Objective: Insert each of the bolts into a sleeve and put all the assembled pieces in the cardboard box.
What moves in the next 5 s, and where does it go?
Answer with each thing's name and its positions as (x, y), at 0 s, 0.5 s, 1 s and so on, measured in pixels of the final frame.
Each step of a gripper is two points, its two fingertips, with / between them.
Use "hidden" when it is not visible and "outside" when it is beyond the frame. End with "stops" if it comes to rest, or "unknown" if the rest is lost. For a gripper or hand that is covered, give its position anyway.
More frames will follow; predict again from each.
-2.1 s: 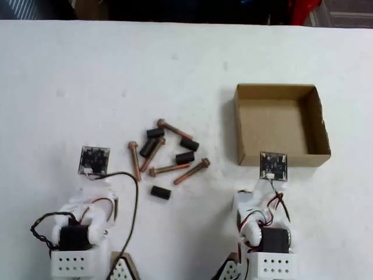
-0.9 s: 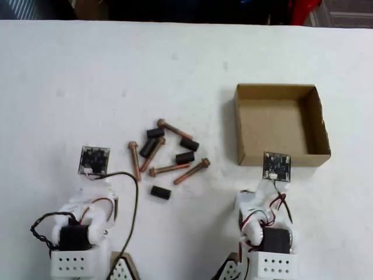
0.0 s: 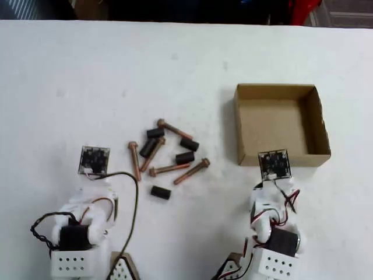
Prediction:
black sleeve 1: (189, 144) (189, 144) (189, 144) (189, 144) (189, 144) (189, 144) hidden hidden hidden (186, 151) (186, 151)
copper bolt 2: (175, 129) (175, 129) (175, 129) (175, 129) (175, 129) (175, 129) (175, 129) (175, 129) (175, 132) (175, 138) (175, 138)
right gripper: (268, 197)/(273, 197) (269, 190)/(280, 189) (265, 170)/(293, 159) (236, 160)/(260, 147) (207, 149)/(227, 135) (188, 144)/(204, 129) (184, 148)/(197, 132) (185, 148)/(197, 133) (185, 150)/(195, 137) (185, 155)/(191, 144) (185, 155)/(189, 146)

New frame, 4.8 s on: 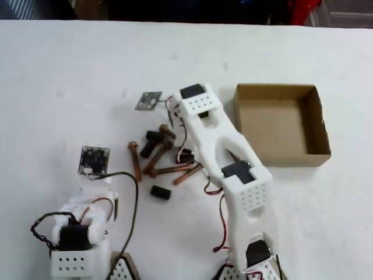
black sleeve 1: (186, 151) (186, 151) (187, 151) (191, 148) (195, 146) (198, 143) hidden hidden hidden hidden hidden
right gripper: (185, 155)/(189, 146) (185, 155)/(189, 146) (185, 155)/(190, 145) (189, 152)/(193, 143) (192, 150)/(197, 141) (196, 146)/(201, 137) (198, 135)/(205, 127) (201, 125)/(209, 117) (205, 144)/(213, 137) (206, 155)/(215, 149) (202, 154)/(212, 148)

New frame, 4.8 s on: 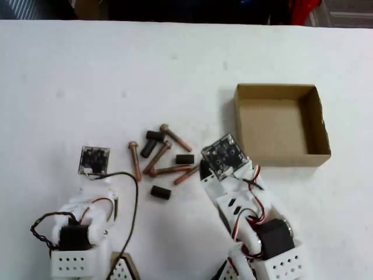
copper bolt 1: (135, 161) (135, 161) (135, 161) (135, 161) (135, 161) (135, 161) (135, 161) (135, 161) (135, 161) (130, 161) (125, 162)
left gripper: (98, 199)/(103, 199) (90, 195)/(95, 196) (83, 191)/(88, 192) (76, 186)/(81, 187) (82, 179)/(86, 179) (110, 169)/(117, 170) (113, 162)/(125, 163) (116, 156)/(134, 157) (118, 152)/(139, 153) (122, 153)/(133, 154) (122, 153)/(130, 155)
right gripper: (203, 156)/(213, 150) (200, 152)/(211, 146) (198, 149)/(209, 142) (195, 147)/(207, 139) (194, 147)/(207, 140) (190, 149)/(204, 142) (191, 148)/(205, 141) stops

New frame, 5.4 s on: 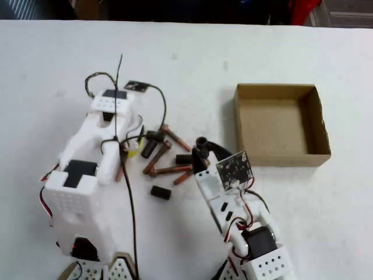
black sleeve 1: (202, 147) (186, 145) (171, 148) (166, 153) (164, 156) (165, 155) stops
copper bolt 1: (122, 162) (119, 157) hidden (109, 108) (118, 111) (132, 115) (146, 119) (152, 125) (156, 133) (160, 142) (162, 146)
left gripper: (121, 154)/(129, 156) (118, 148)/(126, 150) (110, 134)/(118, 136) (105, 109)/(116, 112) (113, 104)/(127, 107) (127, 109)/(141, 111) (141, 114)/(156, 114) (146, 119)/(162, 120) (149, 128)/(164, 128) (153, 138)/(168, 137) (156, 139)/(180, 147)
right gripper: (194, 148)/(208, 141) (177, 146)/(191, 139) (161, 153)/(175, 141) (156, 158)/(170, 145) (154, 161)/(168, 147) (156, 161)/(169, 147) stops

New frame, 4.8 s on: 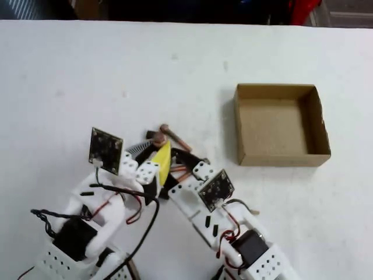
black sleeve 1: (167, 156) (167, 157) (167, 157) (167, 157) (171, 155) (199, 142) (228, 139) (251, 124) (254, 123) (256, 122) (255, 125)
copper bolt 1: (161, 144) (164, 150) (166, 153) (167, 156) (171, 154) (200, 141) (228, 138) (251, 123) (254, 124) (256, 125) (255, 128)
left gripper: (154, 140)/(170, 141) (157, 138)/(194, 157) (159, 137)/(210, 168) (126, 122)/(182, 140) (84, 126)/(113, 125) (85, 141)/(89, 141) (93, 183)/(98, 184) (98, 199)/(103, 199) stops
right gripper: (158, 161)/(171, 148) (158, 161)/(171, 147) (159, 160)/(172, 146) (158, 160)/(171, 148) (162, 158)/(175, 147) (191, 140)/(205, 134) (220, 138)/(234, 134) (241, 125)/(258, 122) (246, 124)/(260, 121) (250, 122)/(262, 121) (250, 124)/(263, 123)

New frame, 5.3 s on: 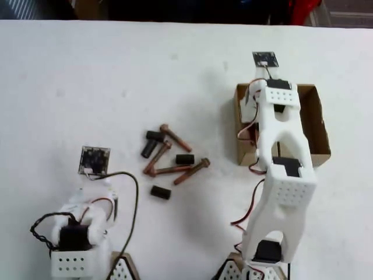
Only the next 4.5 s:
black sleeve 1: (254, 128) hidden (254, 121) stops
left gripper: (98, 199)/(103, 199) (98, 199)/(103, 199) (92, 199)/(97, 199) (89, 198)/(93, 198) stops
right gripper: (249, 126)/(263, 124) (241, 110)/(260, 106) (199, 120)/(215, 110) (176, 155)/(190, 141) (178, 171)/(189, 155) (179, 166)/(188, 150) (180, 164)/(189, 148) (181, 165)/(189, 149) (181, 163)/(189, 147) (181, 162)/(189, 146)

